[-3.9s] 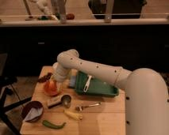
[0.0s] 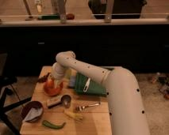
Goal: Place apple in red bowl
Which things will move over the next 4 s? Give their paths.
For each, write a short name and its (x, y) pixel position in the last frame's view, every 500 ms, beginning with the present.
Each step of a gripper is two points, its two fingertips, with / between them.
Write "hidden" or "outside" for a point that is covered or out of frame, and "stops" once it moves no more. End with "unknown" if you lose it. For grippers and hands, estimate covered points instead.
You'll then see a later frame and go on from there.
robot's right gripper: (51, 84)/(51, 84) (51, 84)/(50, 84) (51, 85)/(50, 84) (51, 84)/(51, 84) (52, 84)/(51, 84) (52, 84)/(52, 83) (53, 86)/(51, 82) (56, 89)/(48, 78) (57, 90)/(48, 77)

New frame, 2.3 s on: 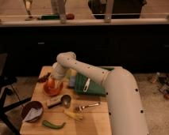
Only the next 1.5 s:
robot's right gripper: (52, 84)/(51, 83) (52, 84)/(51, 83) (55, 88)/(49, 80) (57, 90)/(48, 77)

